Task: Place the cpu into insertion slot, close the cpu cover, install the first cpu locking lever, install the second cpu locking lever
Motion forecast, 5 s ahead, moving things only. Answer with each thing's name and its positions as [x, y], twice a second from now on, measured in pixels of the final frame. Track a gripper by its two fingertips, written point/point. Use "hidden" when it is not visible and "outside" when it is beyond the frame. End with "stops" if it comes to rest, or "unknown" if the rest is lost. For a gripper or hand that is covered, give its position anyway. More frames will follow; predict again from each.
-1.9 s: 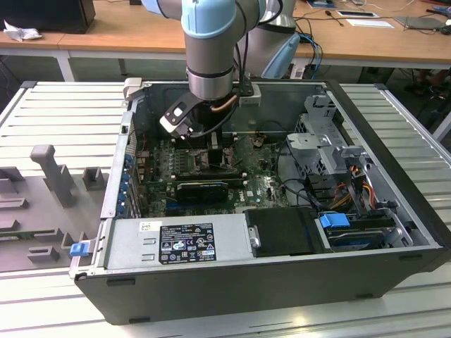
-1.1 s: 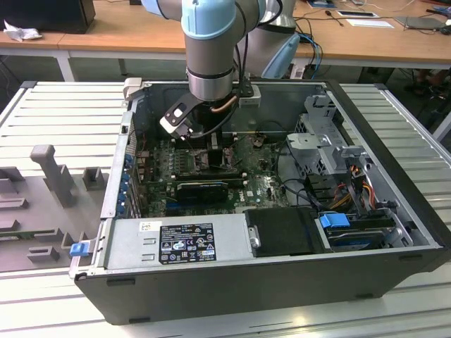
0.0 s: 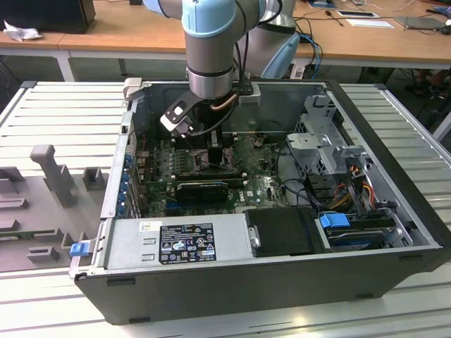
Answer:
gripper: [214, 169]/[213, 152] [215, 165]/[213, 149] [214, 162]/[214, 154] [214, 158]/[214, 158] [214, 156]/[214, 156] [215, 154]/[215, 154] [216, 155]/[216, 155] [217, 154]/[217, 154] [217, 150]/[217, 150] stops

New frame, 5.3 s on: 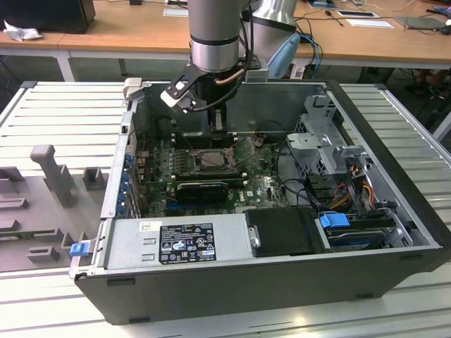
gripper: [217, 147]/[217, 147] [217, 145]/[217, 145] [217, 145]/[217, 145] [218, 144]/[218, 144] [218, 144]/[218, 144] [219, 144]/[218, 144] [219, 141]/[219, 141] [220, 138]/[220, 138] [222, 137]/[222, 137] [227, 136]/[227, 136] [231, 136]/[231, 136]

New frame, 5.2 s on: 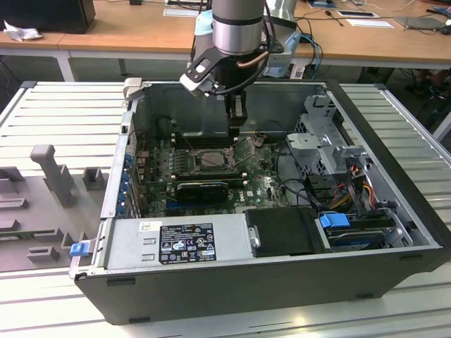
gripper: [233, 136]/[233, 136] [238, 136]/[238, 136] [244, 137]/[244, 137] [244, 142]/[244, 142] [249, 144]/[249, 144] [253, 144]/[253, 143] [258, 143]/[258, 143] [260, 143]/[260, 143] [262, 144]/[262, 143] [264, 146]/[264, 146] [262, 147]/[262, 147]

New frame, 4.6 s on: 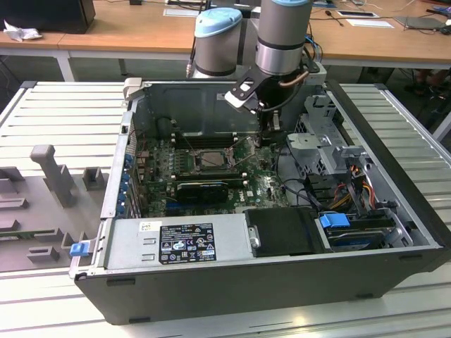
metal CPU socket cover: [241, 151] [241, 151] [241, 151] [239, 150] [238, 148] [235, 148] stops
gripper: [264, 147]/[264, 146] [262, 147]/[262, 147] [259, 147]/[259, 147] [258, 147]/[258, 147] [253, 148]/[252, 147] [250, 148]/[250, 147] [247, 148]/[247, 147] stops

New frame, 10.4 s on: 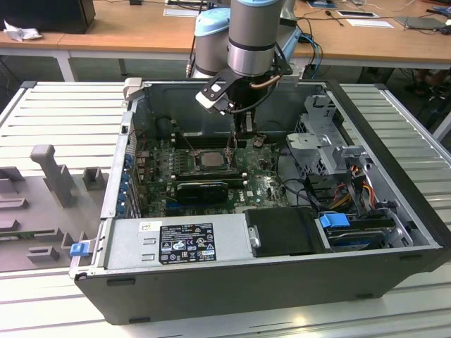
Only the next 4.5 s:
metal CPU socket cover: [230, 146] [230, 146] [229, 146] [229, 146] [229, 146] [228, 146] [223, 150] [217, 153] [214, 156] [213, 158]

